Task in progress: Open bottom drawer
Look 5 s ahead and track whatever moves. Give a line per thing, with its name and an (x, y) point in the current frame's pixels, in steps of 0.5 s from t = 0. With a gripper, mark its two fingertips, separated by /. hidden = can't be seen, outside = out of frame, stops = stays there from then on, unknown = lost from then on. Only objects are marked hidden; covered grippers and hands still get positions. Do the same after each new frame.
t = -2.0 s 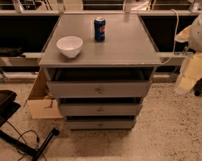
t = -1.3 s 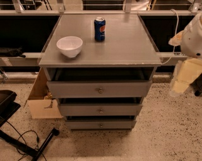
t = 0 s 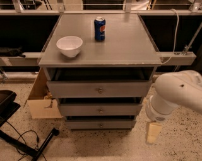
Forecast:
robot gripper with yellow fingers: (150, 143)/(144, 101) (149, 145)/(143, 105) (147, 148)/(143, 109) (141, 153)/(136, 118) (132, 154)/(129, 124) (127, 154)/(124, 126) (124, 153)/(121, 126) (121, 150)/(118, 125) (120, 144)/(117, 120) (116, 142)/(114, 119) (113, 140)/(111, 118)

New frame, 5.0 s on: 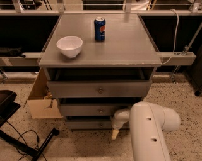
gray drawer with round knob: (101, 123) (101, 123) (101, 125) (101, 127) stops
robot gripper with yellow fingers: (113, 140)/(111, 118) (112, 136)/(111, 118) (112, 134)/(112, 122) (113, 134)/(112, 126) (113, 133)/(112, 127) (113, 134)/(113, 128) (114, 135)/(113, 129) (114, 136)/(113, 128) (115, 138)/(114, 126) (116, 143)/(114, 123) (116, 146)/(114, 124)

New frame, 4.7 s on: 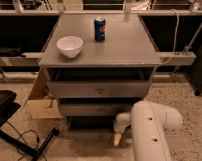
gray drawer with round knob: (101, 129) (101, 129) (101, 130) (101, 133) stops
robot gripper with yellow fingers: (116, 145)/(114, 121) (116, 146)/(114, 126) (116, 146)/(114, 132) (117, 146)/(116, 138) (117, 147)/(116, 140) (117, 147)/(116, 140) (116, 148)/(116, 141) (116, 148)/(116, 141) (116, 147)/(116, 141) (117, 152)/(116, 137) (118, 156)/(117, 134)

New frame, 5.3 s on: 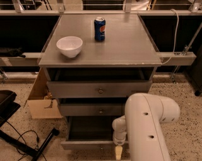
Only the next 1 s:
robot gripper with yellow fingers: (118, 159)/(117, 132) (118, 160)/(116, 130) (118, 160)/(116, 127)

